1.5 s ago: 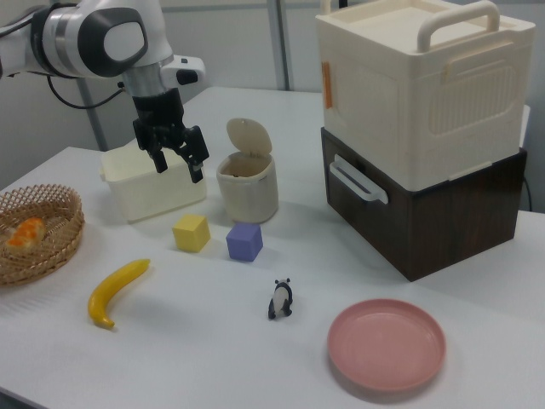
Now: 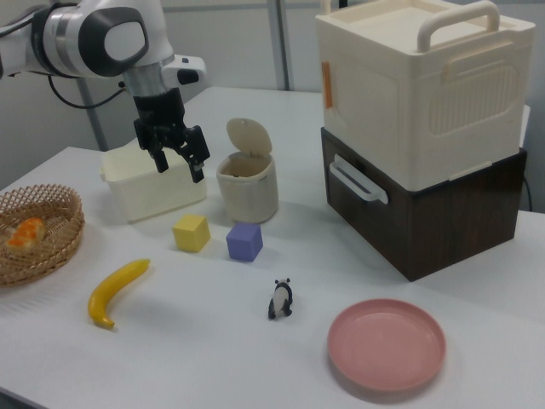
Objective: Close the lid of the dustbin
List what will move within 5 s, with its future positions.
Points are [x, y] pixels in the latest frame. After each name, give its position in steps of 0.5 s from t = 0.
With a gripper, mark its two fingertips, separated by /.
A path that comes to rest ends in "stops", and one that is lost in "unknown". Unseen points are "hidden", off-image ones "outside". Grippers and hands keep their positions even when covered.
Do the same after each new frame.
gripper: [199, 180]/[166, 171] [200, 179]/[165, 172] [198, 181]/[168, 175] [184, 182]/[184, 182] [186, 180]/[186, 180] [220, 152]/[219, 152] [239, 125]/[238, 125] [248, 101]/[248, 101] [257, 108]/[256, 108] [256, 117]/[256, 117] [252, 139]/[251, 139]

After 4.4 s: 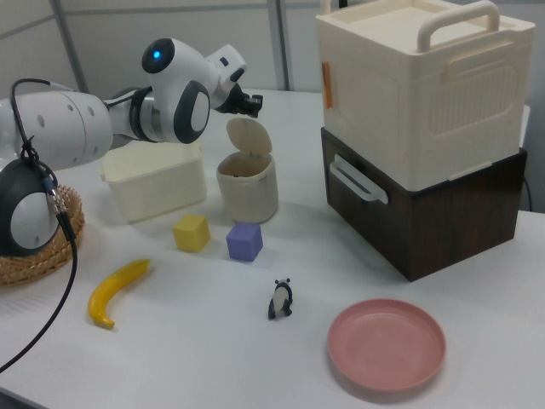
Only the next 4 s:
beige dustbin lid: [250, 137] [247, 145] [245, 155] [245, 161] stops
gripper: [257, 114]/[256, 114] [253, 135]/[253, 135] [250, 148]/[249, 148] [249, 165]/[249, 165] [248, 163]/[248, 163] [231, 138]/[230, 138] [197, 163]/[196, 163] [184, 180]/[170, 178] [194, 180]/[157, 175]

